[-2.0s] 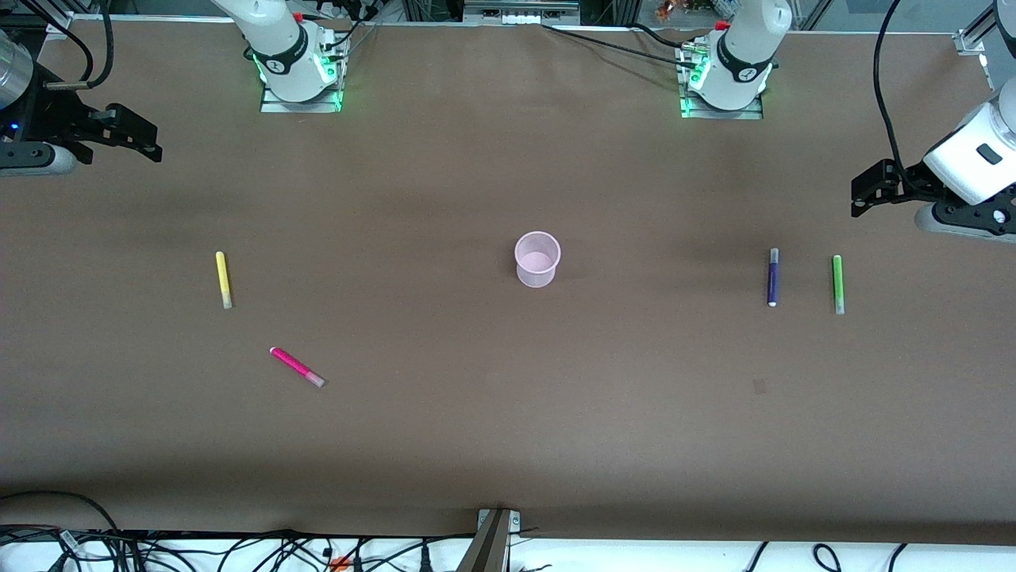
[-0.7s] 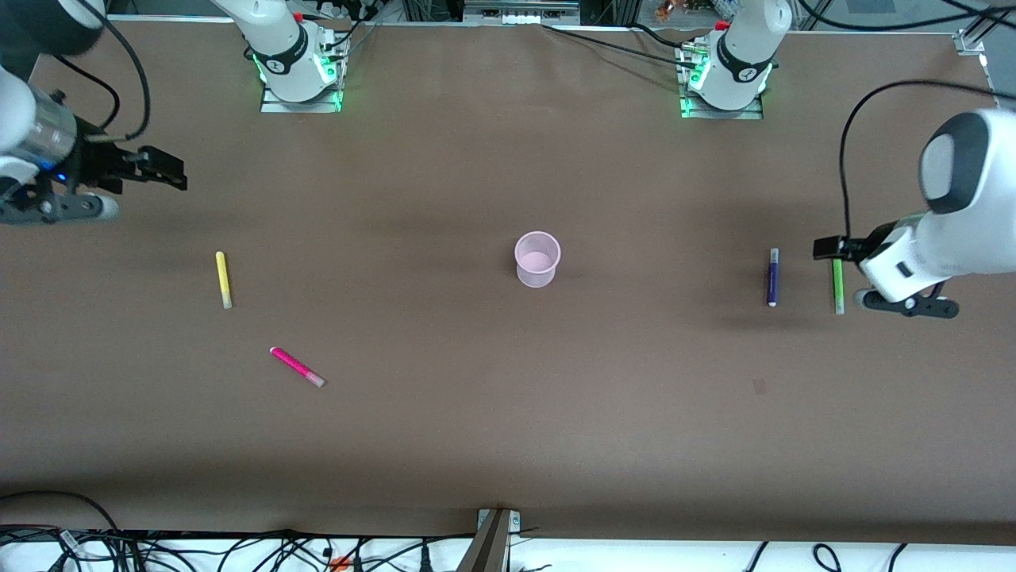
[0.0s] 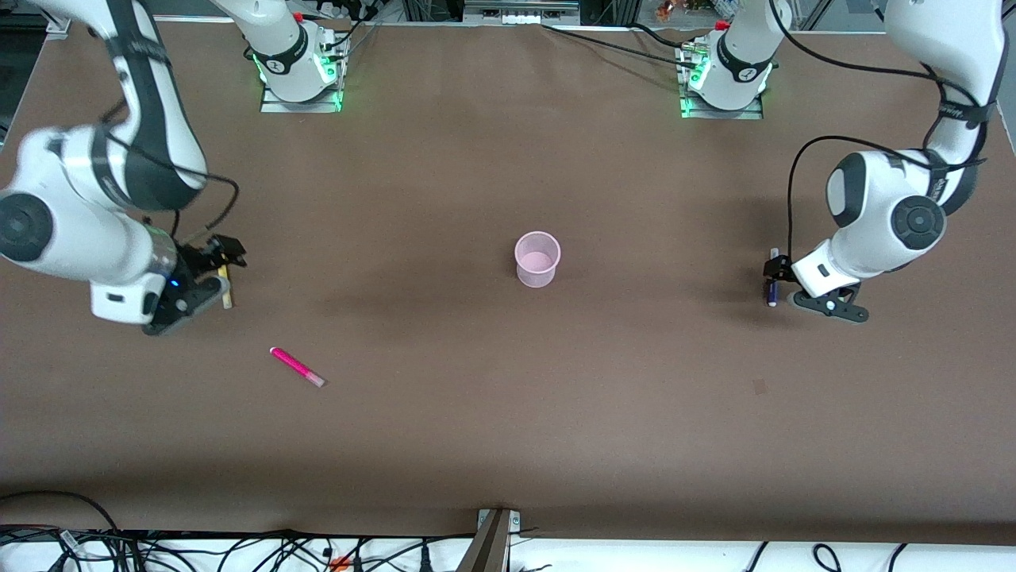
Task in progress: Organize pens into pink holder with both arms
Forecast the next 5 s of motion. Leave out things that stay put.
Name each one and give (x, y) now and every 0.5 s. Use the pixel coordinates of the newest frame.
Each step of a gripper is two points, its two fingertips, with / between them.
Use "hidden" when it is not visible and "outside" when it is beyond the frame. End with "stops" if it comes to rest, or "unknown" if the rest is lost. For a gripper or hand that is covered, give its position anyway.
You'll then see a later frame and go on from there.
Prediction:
pink pen: (297, 367) (297, 367) (298, 368) (299, 368) (334, 335) (387, 306) (425, 298) (438, 297) (449, 300) (457, 302) (489, 297)
purple pen: (773, 276) (773, 276) (775, 276) (775, 271) (757, 261) (688, 264) (617, 283) (548, 260) (530, 249) (527, 257) (541, 253)
robot's left gripper: (768, 280)/(810, 292) (761, 292)/(800, 306) (767, 299)/(783, 304) (760, 294)/(768, 297) (750, 286)/(757, 290) (654, 282)/(660, 288) (600, 295)/(603, 304) (537, 258)/(537, 269) (520, 235)/(520, 244) (526, 215)/(526, 256) (550, 202)/(554, 253)
robot's right gripper: (198, 294)/(240, 265) (242, 355)/(275, 321) (260, 373)/(286, 342) (276, 360)/(282, 354) (322, 307)/(328, 305) (409, 281)/(412, 287) (436, 282)/(438, 291) (446, 282)/(447, 292) (457, 287)/(457, 297) (465, 288)/(466, 299) (500, 282)/(500, 293)

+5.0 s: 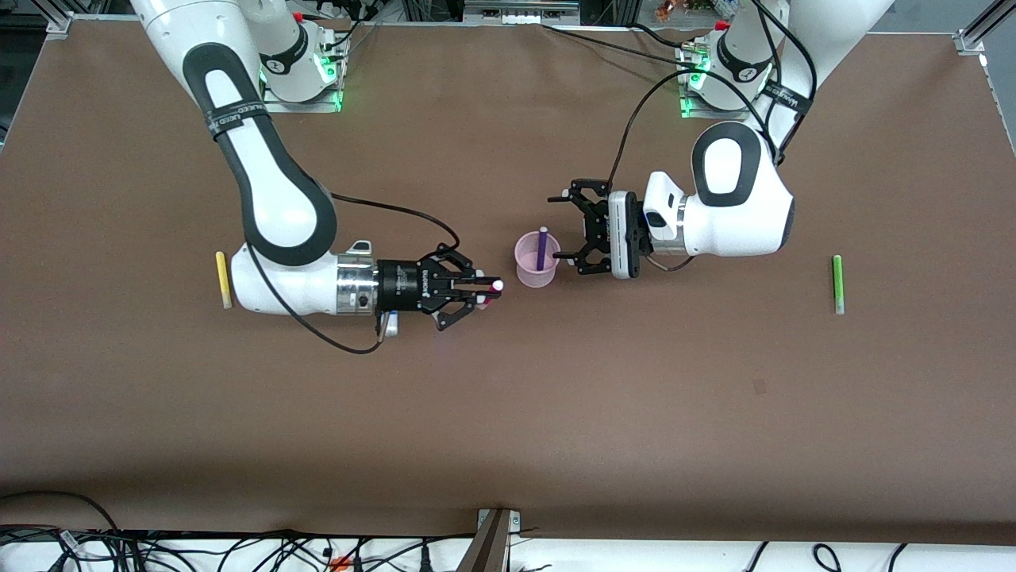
pink pen: (489, 297) (511, 287) (536, 264) (561, 238) (557, 240) (552, 247) (547, 253) stops
robot's left gripper: (550, 202)/(554, 253) (610, 227)/(627, 271) (708, 274)/(744, 310) (804, 314)/(855, 348) (841, 304)/(905, 316) (860, 254)/(929, 259) (866, 250)/(934, 253) (867, 250)/(936, 253) (861, 240)/(926, 242) (839, 193)/(902, 196) (837, 196)/(900, 199)
robot's right gripper: (500, 282)/(500, 293) (526, 271)/(527, 281) (549, 248)/(550, 257) (578, 217)/(580, 225) (568, 222)/(570, 230) (558, 224)/(564, 244) (536, 229)/(550, 267) (452, 250)/(474, 277) (329, 209)/(368, 222) (232, 171)/(282, 174) (144, 156)/(199, 154)

